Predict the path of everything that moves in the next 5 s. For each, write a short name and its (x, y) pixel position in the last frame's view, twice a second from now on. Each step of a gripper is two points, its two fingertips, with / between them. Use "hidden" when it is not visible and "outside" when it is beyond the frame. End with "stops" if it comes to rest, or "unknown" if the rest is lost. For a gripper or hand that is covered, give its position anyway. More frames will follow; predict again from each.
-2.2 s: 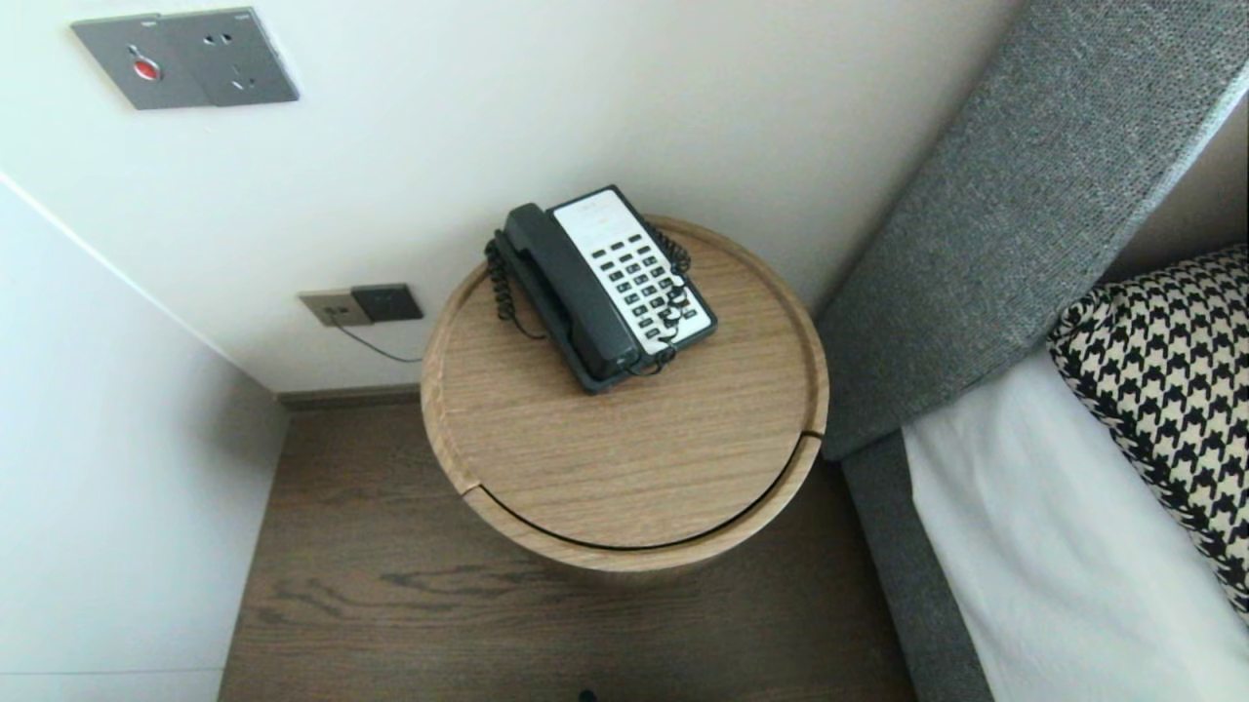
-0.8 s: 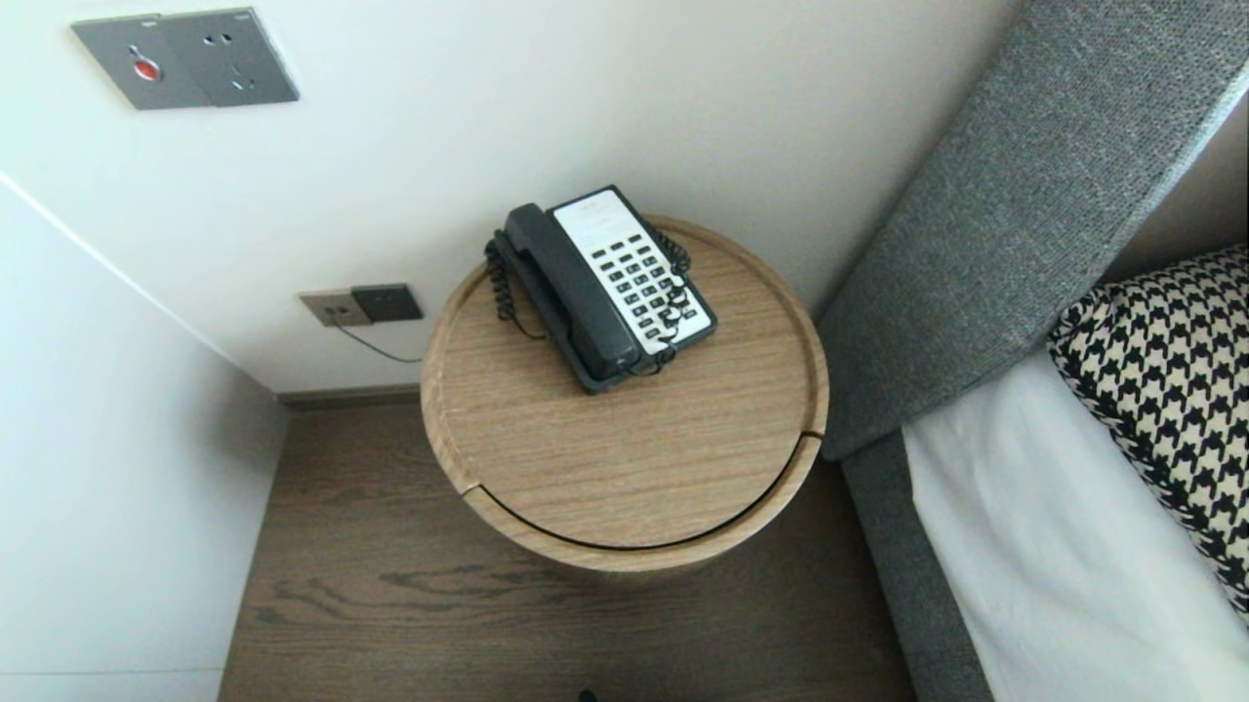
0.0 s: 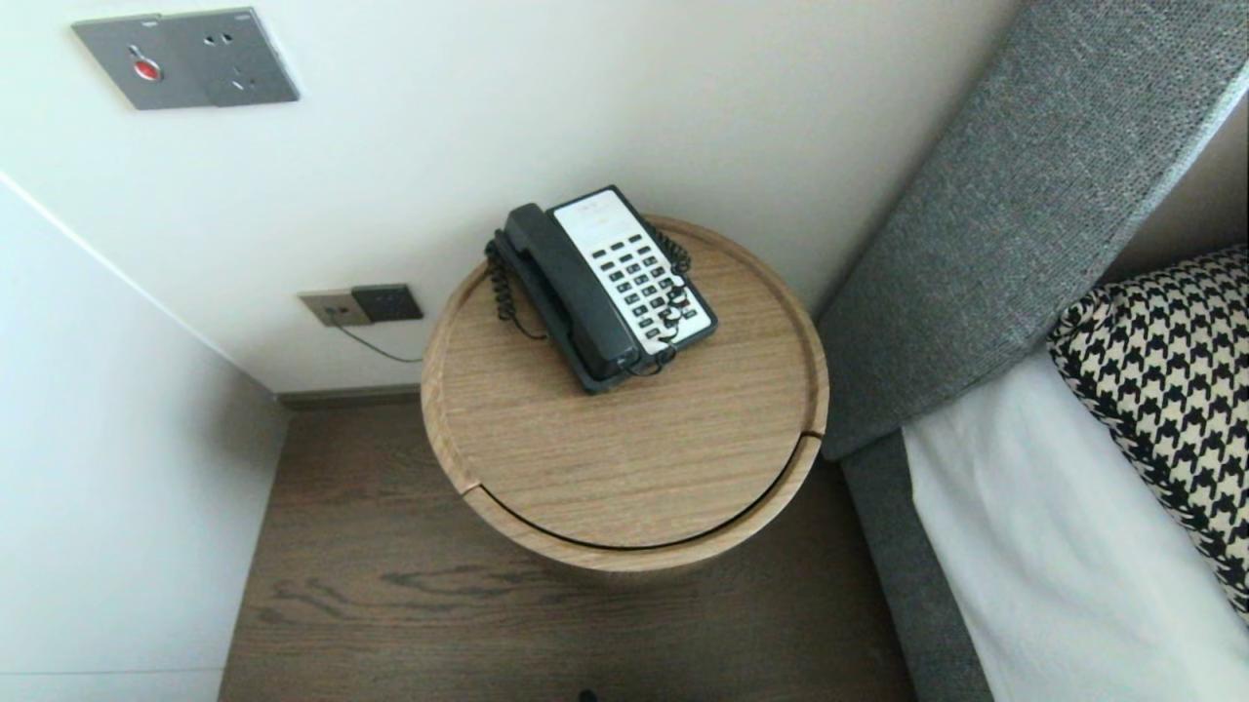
curved wooden drawer: (636, 468) (636, 468) (636, 468) (636, 468) (636, 468) (636, 468) (636, 468) (636, 468) (636, 468) (636, 470) (643, 501)
robot's left gripper: outside outside outside (149, 445)/(152, 445) (386, 452)/(388, 452) (517, 436)/(519, 436) (571, 487)/(574, 487) (593, 525)/(595, 526) (600, 533)/(602, 534) (598, 547)/(600, 548) (593, 583)/(595, 583)

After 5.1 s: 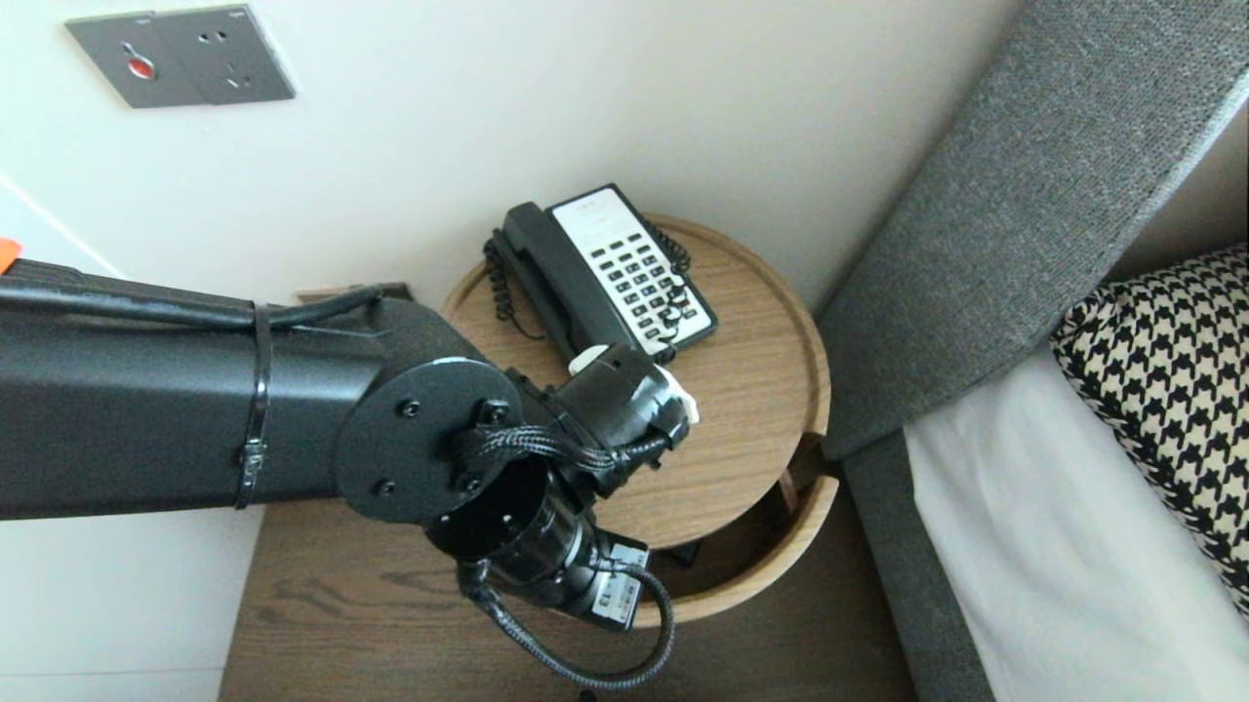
curved wooden drawer: (644, 505) (655, 554) (656, 559) (656, 560) (656, 560) (662, 580) (670, 607) (679, 634) stops
black remote control: (621, 507) (632, 553) (632, 556) (632, 556) (632, 556) (636, 576) (641, 603) (646, 630) stops
robot's left gripper: (591, 592)/(593, 593) (567, 669)/(570, 671) outside (584, 666)/(586, 667) (603, 651)/(605, 652) outside outside (582, 683)/(585, 684) (569, 638)/(622, 659) (555, 661)/(651, 656) (576, 623)/(675, 599)

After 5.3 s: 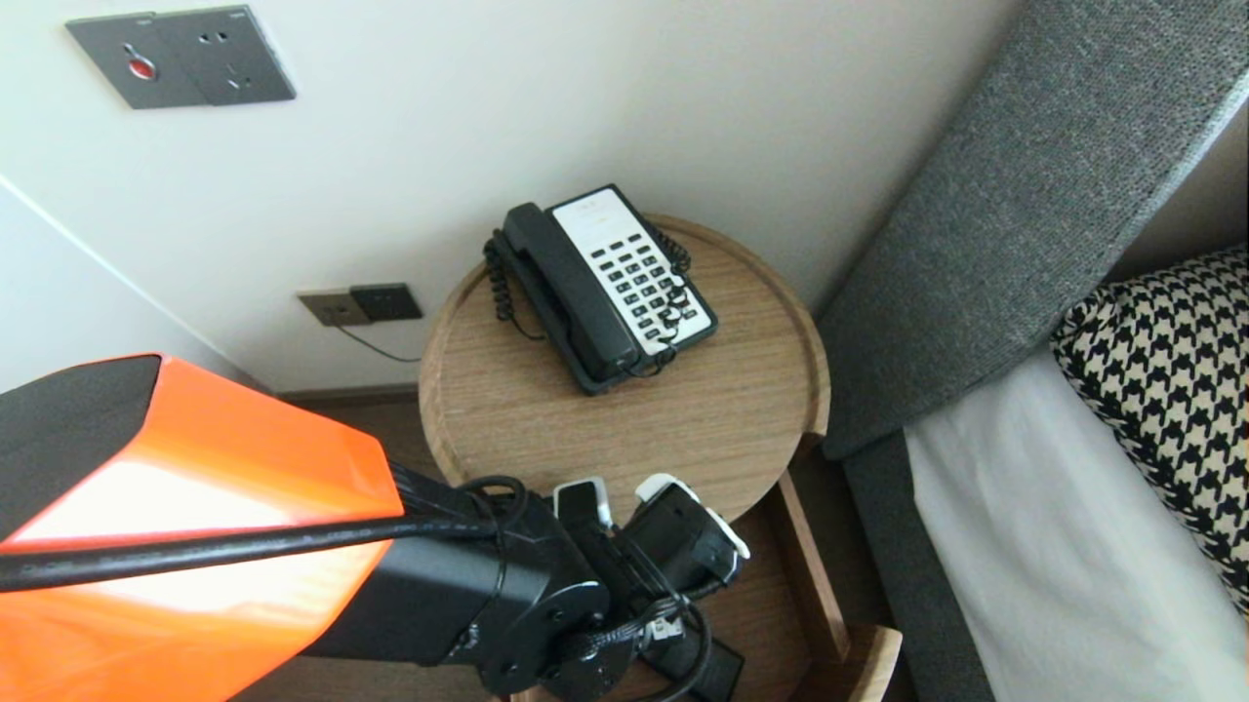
curved wooden drawer: (677, 632) (677, 632) (677, 634) (672, 612) (669, 603) (672, 612) (681, 640) (685, 652) stops
robot's left gripper: (575, 628)/(676, 604) (569, 635)/(673, 611) (594, 631)/(651, 619) (628, 636)/(630, 636) (637, 660)/(639, 660) outside outside outside (563, 654)/(565, 655) (537, 646)/(538, 648) (548, 622)/(549, 625)

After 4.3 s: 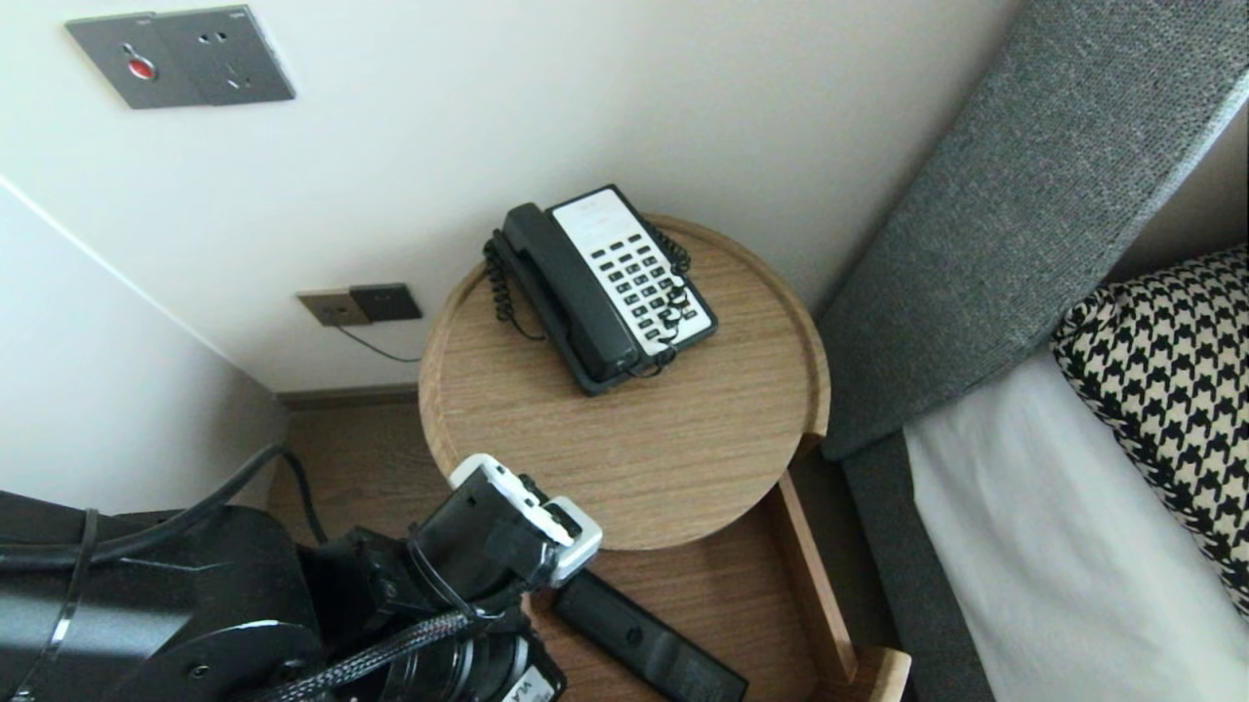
robot's left gripper: (541, 648)/(543, 650) (540, 626)/(541, 628) (554, 621)/(555, 623) (598, 616)/(598, 618) (647, 620)/(647, 623) (645, 616)/(650, 680) (656, 617)/outside (665, 623)/outside (683, 628)/outside (695, 629)/outside (697, 627)/outside

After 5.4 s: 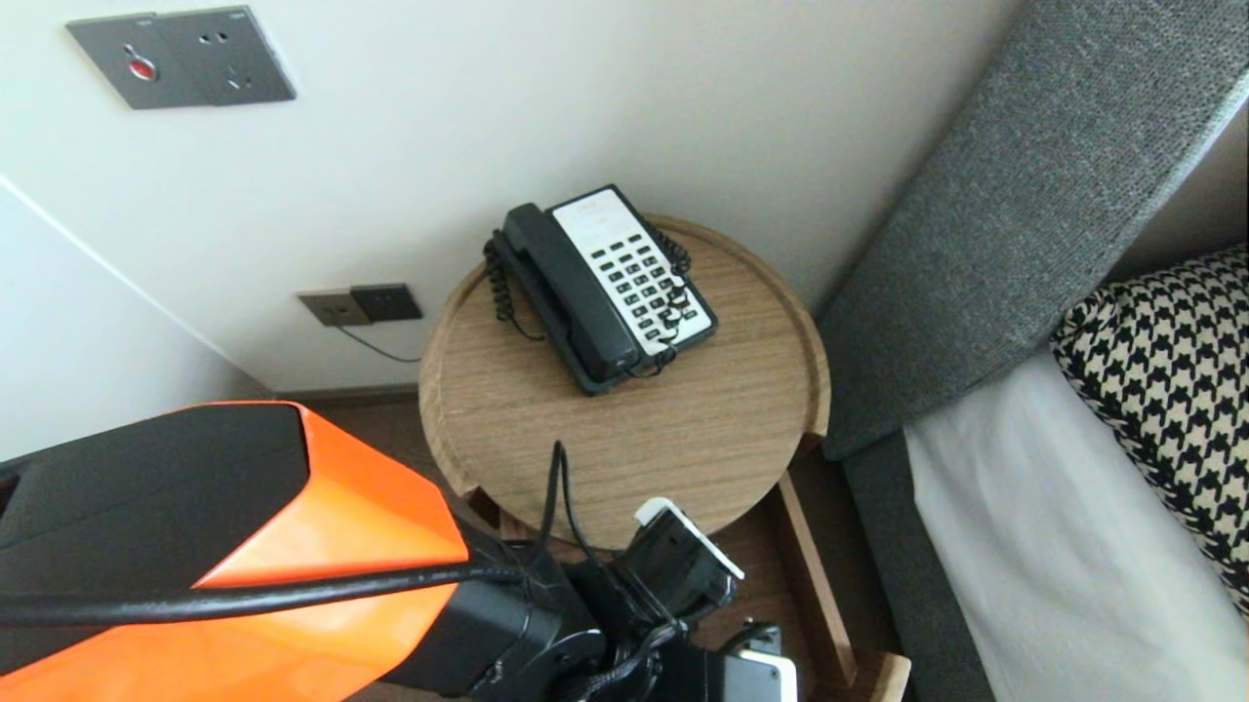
black remote control: hidden hidden hidden hidden hidden hidden hidden hidden (726, 653) (707, 663) (703, 673)
robot's left gripper: (695, 637)/outside (688, 658)/outside (695, 637)/outside (702, 612)/(700, 679) (703, 590)/(703, 658) (687, 580)/(688, 650) (688, 593)/(689, 666) (700, 569)/(705, 642) (693, 580)/(695, 633) (692, 598)/(693, 601) (687, 614)/(688, 617)

